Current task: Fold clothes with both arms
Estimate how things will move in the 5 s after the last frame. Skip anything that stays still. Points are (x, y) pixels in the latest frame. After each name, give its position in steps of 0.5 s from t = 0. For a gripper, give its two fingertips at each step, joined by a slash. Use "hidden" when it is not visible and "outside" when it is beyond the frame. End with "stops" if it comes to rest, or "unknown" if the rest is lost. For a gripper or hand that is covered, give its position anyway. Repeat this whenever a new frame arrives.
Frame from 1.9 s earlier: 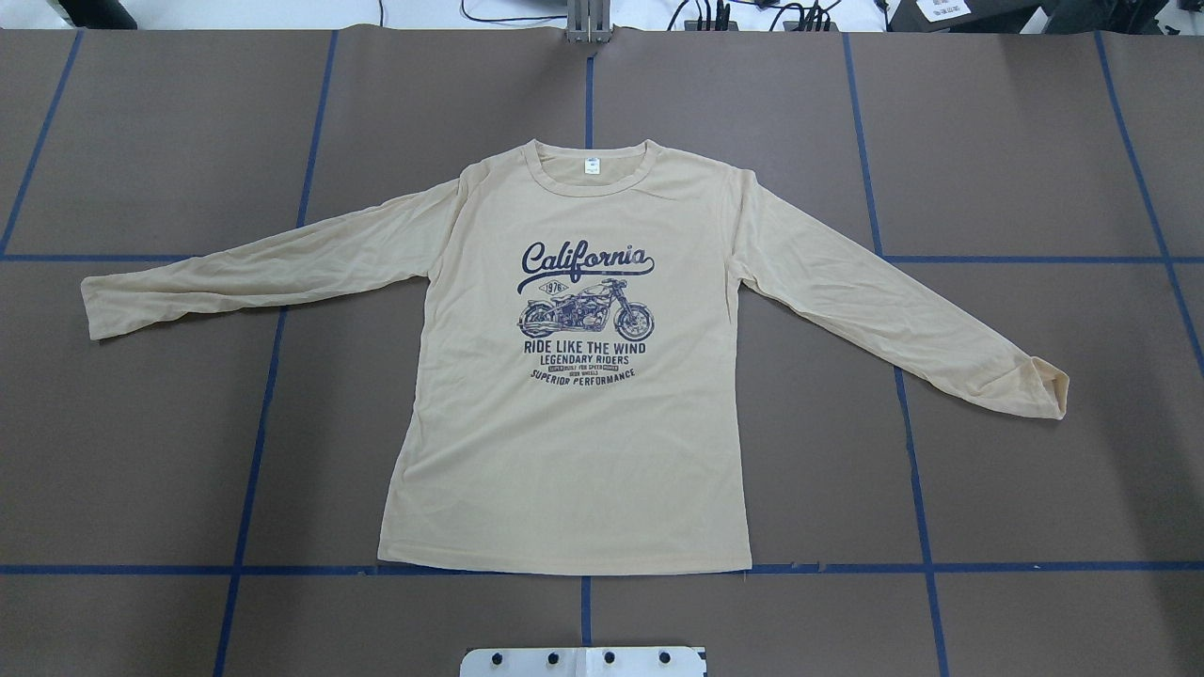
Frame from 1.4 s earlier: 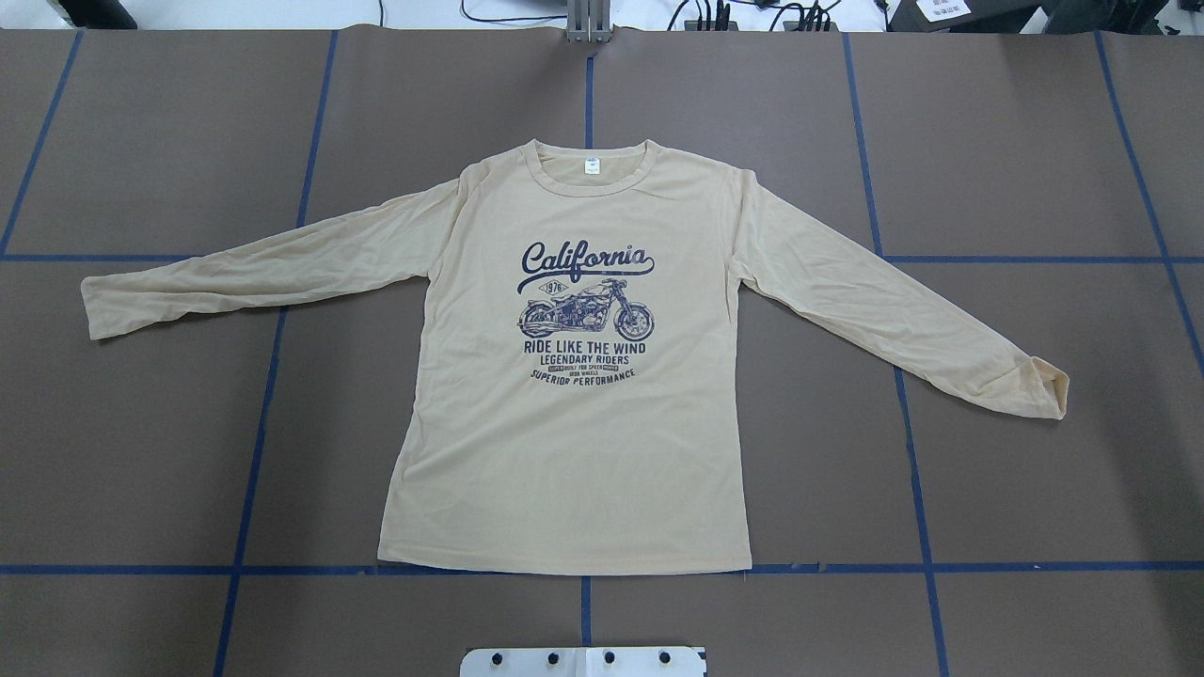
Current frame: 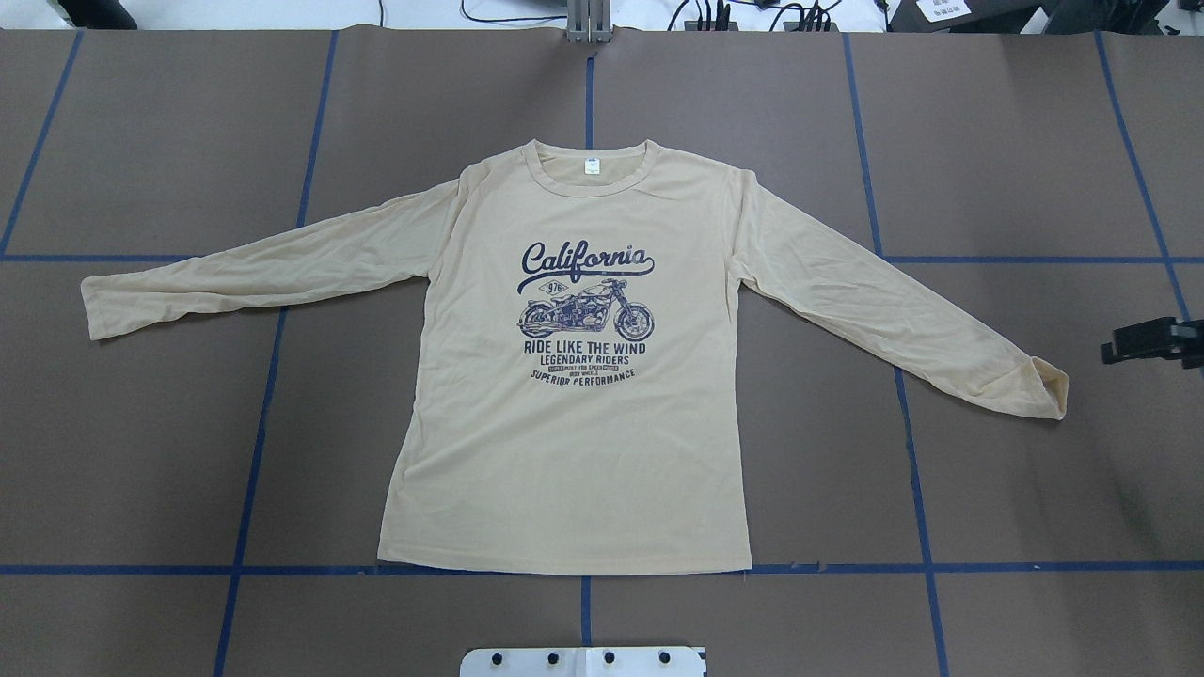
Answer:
cream long-sleeve shirt: (579, 348) (579, 348) (579, 348) (579, 348) (579, 348) (579, 348) (579, 348) (573, 346) (557, 343) (539, 341) (533, 346)
robot's right gripper: (1115, 354)/(1189, 358) (1035, 356)/(1100, 364) (1021, 360)/(1073, 368) (1024, 370)/(1075, 377) (1032, 375)/(1080, 382) (1035, 379)/(1064, 384) (1042, 378)/(1042, 378) (985, 324)/(985, 324) (815, 198)/(815, 198) (609, 126)/(609, 126) (454, 143)/(454, 143)

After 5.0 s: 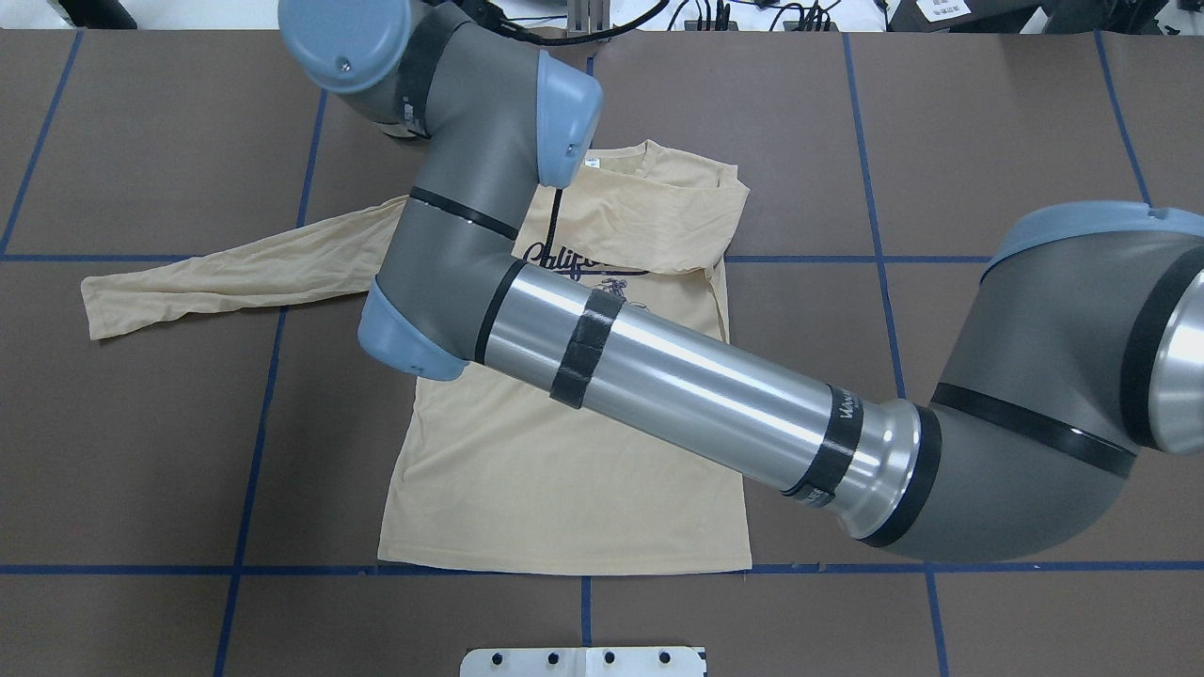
robot's left gripper: outside outside outside outside outside/(30, 280) (33, 270)/(87, 303) (68, 299)/(118, 331) (83, 318)/(118, 340) (86, 331)/(118, 352) (95, 334)/(118, 349) (102, 337)/(113, 345)
robot's right gripper: (453, 143)/(453, 143) (378, 115)/(401, 130) (394, 78)/(463, 124) (597, 128)/(672, 161) (839, 204)/(921, 219) (1037, 230)/(1120, 231) (1101, 249)/(1183, 247) stops

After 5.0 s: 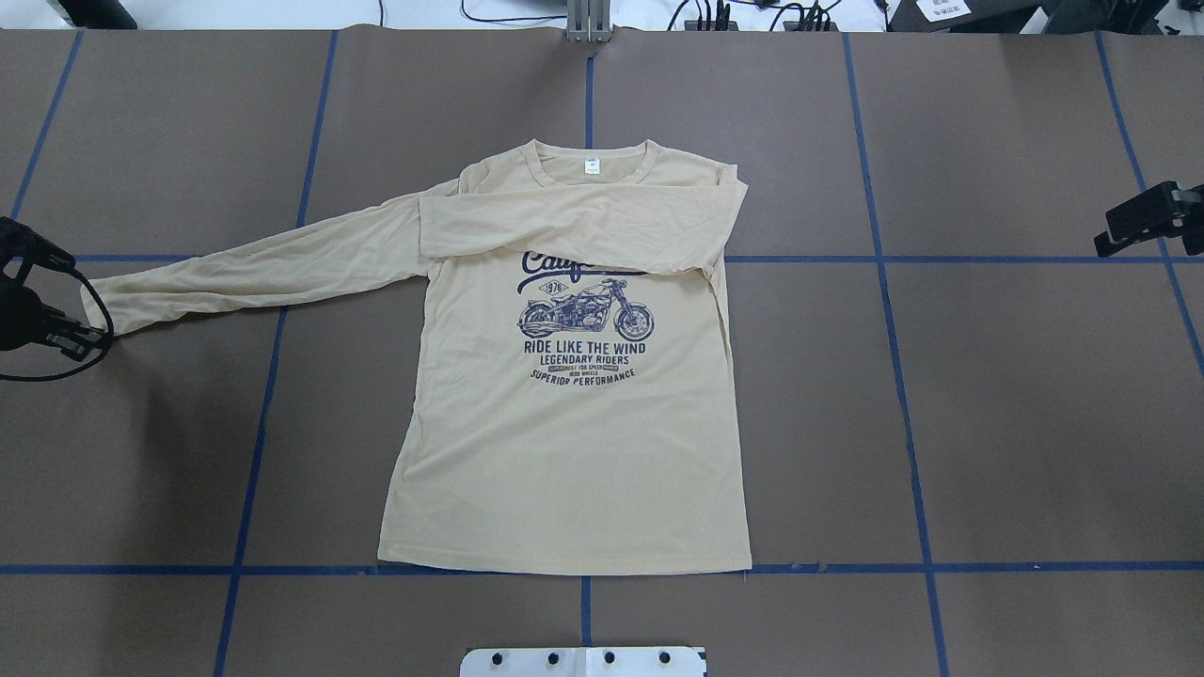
cream long-sleeve shirt: (532, 350) (532, 350) (544, 351) (554, 352) (576, 362) stops
robot's left gripper: (102, 338)/(112, 345) (114, 334)/(114, 334) (187, 272)/(187, 272) (362, 205)/(362, 205) (626, 207)/(627, 207) (750, 243)/(750, 243) (766, 260)/(819, 252) (644, 296)/(725, 299) (426, 375)/(503, 393) (364, 460)/(440, 478) (361, 513)/(431, 519)
robot's right gripper: (1102, 249)/(1184, 247) (1101, 249)/(1183, 246) (1101, 248)/(1182, 246) (1099, 246)/(1181, 244) (1097, 245)/(1179, 243) (1095, 246)/(1176, 244) (1086, 238)/(1167, 239) (983, 241)/(1062, 260) (833, 367)/(913, 394) (770, 470)/(850, 495) (767, 478)/(847, 503)

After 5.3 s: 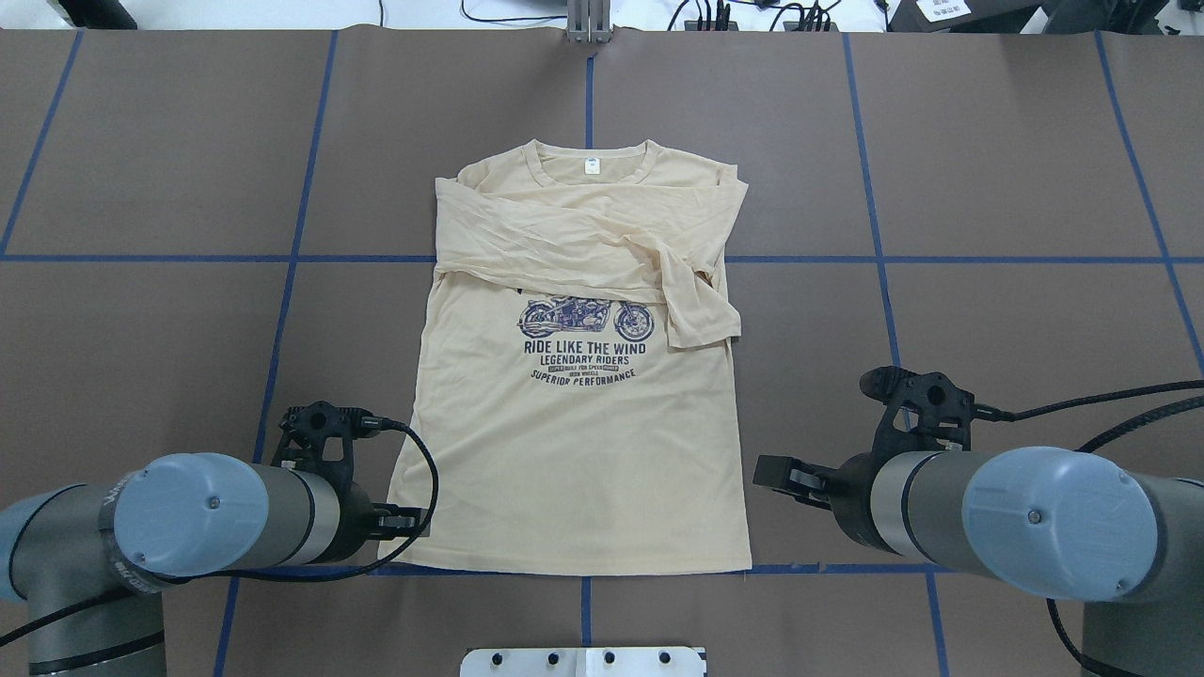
robot's left gripper: (369, 520)/(424, 523) (389, 533)/(431, 535) (386, 536)/(424, 538) (377, 536)/(415, 538) (374, 539)/(411, 541) (378, 542)/(411, 544) (379, 544)/(410, 546) (383, 545)/(407, 547) (398, 545)/(398, 545) (402, 548)/(403, 548) (406, 556)/(406, 556)
robot's right gripper: (767, 478)/(847, 503) (768, 478)/(848, 503) (768, 477)/(847, 503) (767, 478)/(847, 503) (767, 478)/(847, 504) (767, 479)/(846, 504) (767, 479)/(846, 504) (766, 481)/(846, 506) (767, 488)/(846, 512) (762, 508)/(824, 530) (755, 547)/(775, 556)

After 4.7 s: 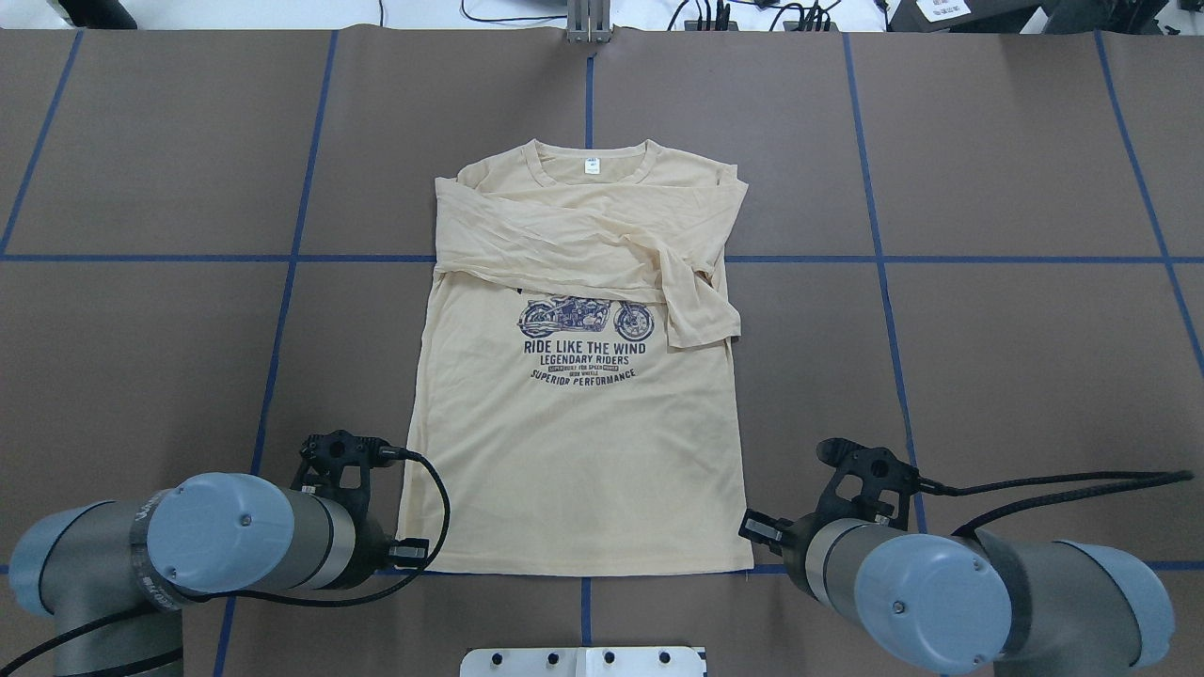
cream long-sleeve shirt: (581, 367) (581, 367) (581, 367) (581, 367) (581, 367) (581, 367) (587, 458) (585, 480) (584, 456) (583, 428) (581, 401)
robot's left gripper: (404, 554)/(405, 554) (406, 556)/(407, 556) (407, 556)/(407, 556) (407, 555)/(407, 555) (408, 556)/(409, 556) (417, 569)/(417, 569) (393, 654)/(393, 654) (381, 608)/(381, 608) (399, 404)/(400, 404) (397, 338)/(397, 338) (416, 324)/(418, 323)
robot's right gripper: (760, 528)/(798, 543) (746, 553)/(765, 562) (742, 557)/(762, 566) (740, 558)/(760, 568) (736, 557)/(743, 561) (737, 541)/(738, 541) (805, 582)/(807, 583) (799, 523)/(801, 524) (761, 360)/(762, 361) (730, 277)/(731, 278) (717, 268)/(720, 270)

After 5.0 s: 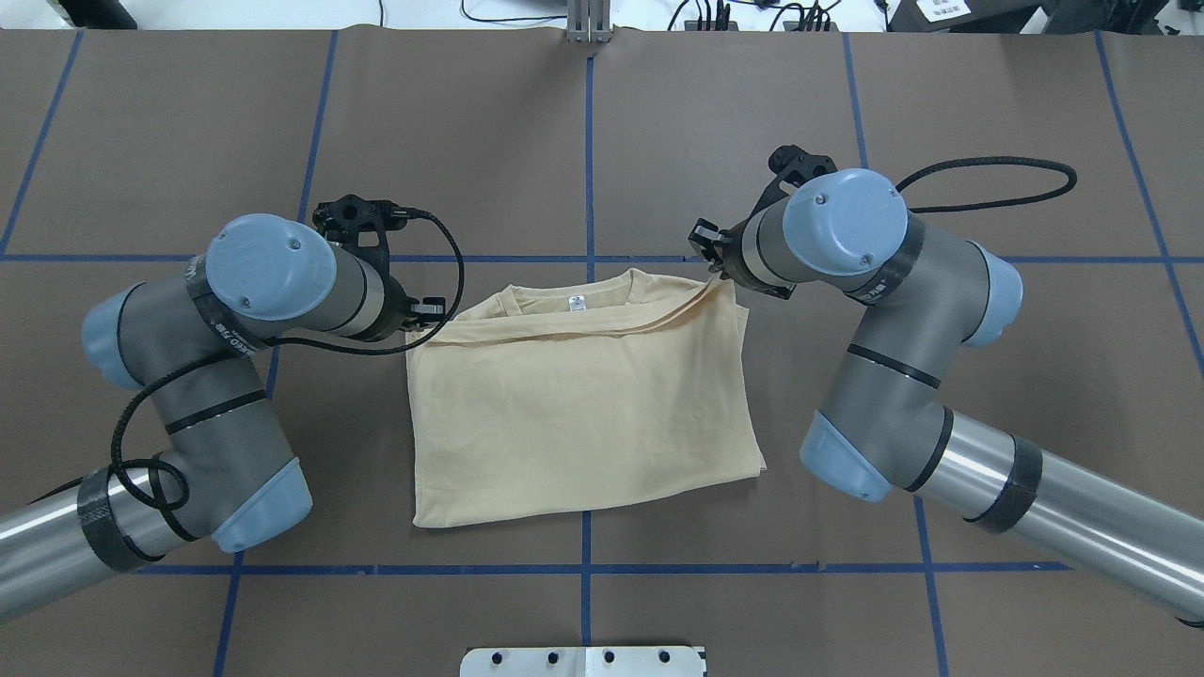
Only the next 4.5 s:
cream long-sleeve shirt: (581, 401) (581, 401) (581, 401) (581, 401) (581, 401) (581, 401) (576, 401) (559, 402) (520, 362) (492, 319)
robot's left gripper: (416, 323)/(418, 323) (385, 324)/(442, 333) (377, 404)/(442, 419) (399, 487)/(461, 501) (412, 515)/(463, 527) (425, 522)/(456, 529) (423, 525)/(424, 525) (365, 461)/(366, 462) (357, 272)/(358, 272) (409, 153)/(412, 154)
robot's right gripper: (718, 268)/(720, 269) (722, 230)/(772, 257) (729, 225)/(790, 257) stops

